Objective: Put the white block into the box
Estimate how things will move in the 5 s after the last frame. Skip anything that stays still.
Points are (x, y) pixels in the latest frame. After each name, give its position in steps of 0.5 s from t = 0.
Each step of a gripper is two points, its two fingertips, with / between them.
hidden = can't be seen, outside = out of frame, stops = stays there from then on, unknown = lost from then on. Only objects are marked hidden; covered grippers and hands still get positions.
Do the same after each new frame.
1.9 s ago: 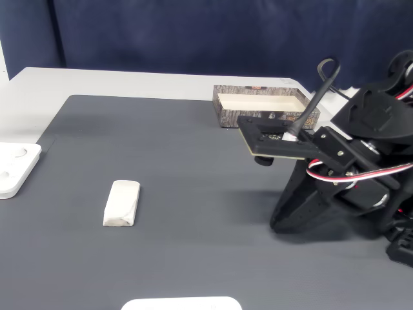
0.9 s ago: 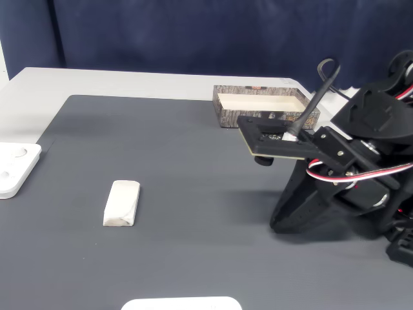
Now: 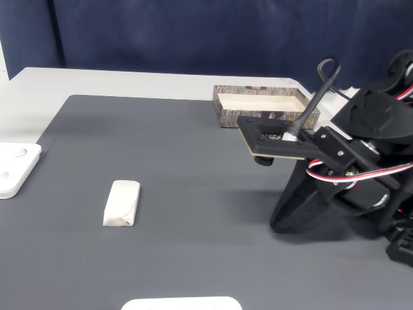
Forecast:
gripper: (274, 224)/(274, 225) (274, 224)/(274, 225) (274, 224)/(274, 225) (274, 224)/(274, 225) (271, 218)/(272, 218) (271, 198)/(271, 198) (261, 186)/(261, 186) (232, 172)/(232, 172) (204, 149)/(204, 149) (165, 160)/(165, 161) (143, 162)/(143, 163)

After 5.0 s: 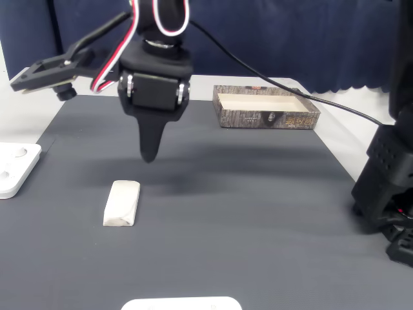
gripper: (143, 162)/(143, 163) (124, 170)/(124, 171) (111, 174)/(111, 175) (111, 176)/(110, 176) (110, 180)/(110, 180) (116, 183)/(116, 184) (117, 184)/(117, 184) (119, 182)/(118, 182) (119, 181)/(119, 181) (119, 181)/(119, 181) (115, 183)/(80, 171)

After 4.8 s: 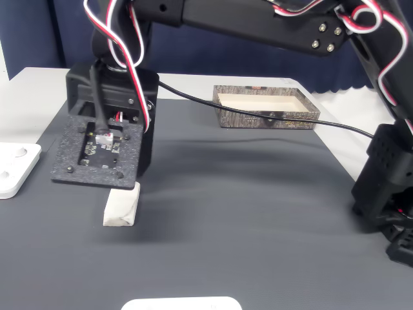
gripper: (116, 183)/(92, 175) (109, 181)/(61, 165) (97, 186)/(40, 167) (99, 192)/(42, 174) (99, 201)/(46, 184) (100, 205)/(49, 189) (106, 207)/(63, 195) (113, 208)/(77, 200) (115, 210)/(83, 203) (115, 210)/(92, 206) (118, 209)/(100, 207)

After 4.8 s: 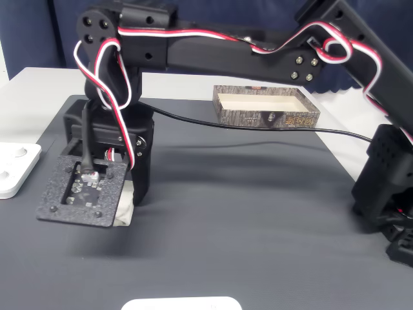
white block: (118, 203) (129, 195) (140, 186) (156, 150) (194, 123) (234, 89) (270, 90) (270, 92) (267, 97) (262, 99) (261, 105)
gripper: (117, 210)/(98, 207) (118, 209)/(100, 207) (143, 194)/(125, 194) (157, 149)/(139, 148) (202, 123)/(186, 123) (234, 82)/(221, 78) (272, 83)/(261, 79) (268, 87)/(259, 82) (263, 91)/(256, 86) (258, 94)/(251, 88) (257, 98)/(250, 93)

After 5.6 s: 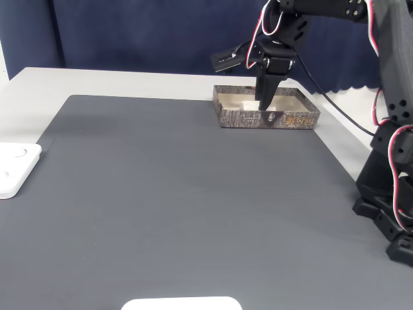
gripper: (254, 101)/(247, 95) (251, 97)/(235, 82) (250, 83)/(233, 66) (256, 61)/(246, 54) (250, 70)/(250, 69) (231, 111)/(230, 111) (242, 161)/(242, 161) (259, 189)/(260, 190) (268, 201)/(268, 202) (267, 214)/(267, 214) (266, 220)/(266, 220)

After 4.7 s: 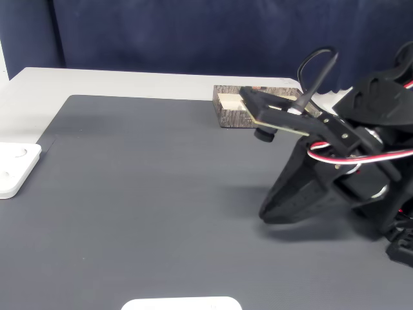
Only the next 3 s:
gripper: (265, 214)/(265, 215) (267, 224)/(267, 224) (268, 225)/(268, 226) (277, 230)/(278, 230) stops

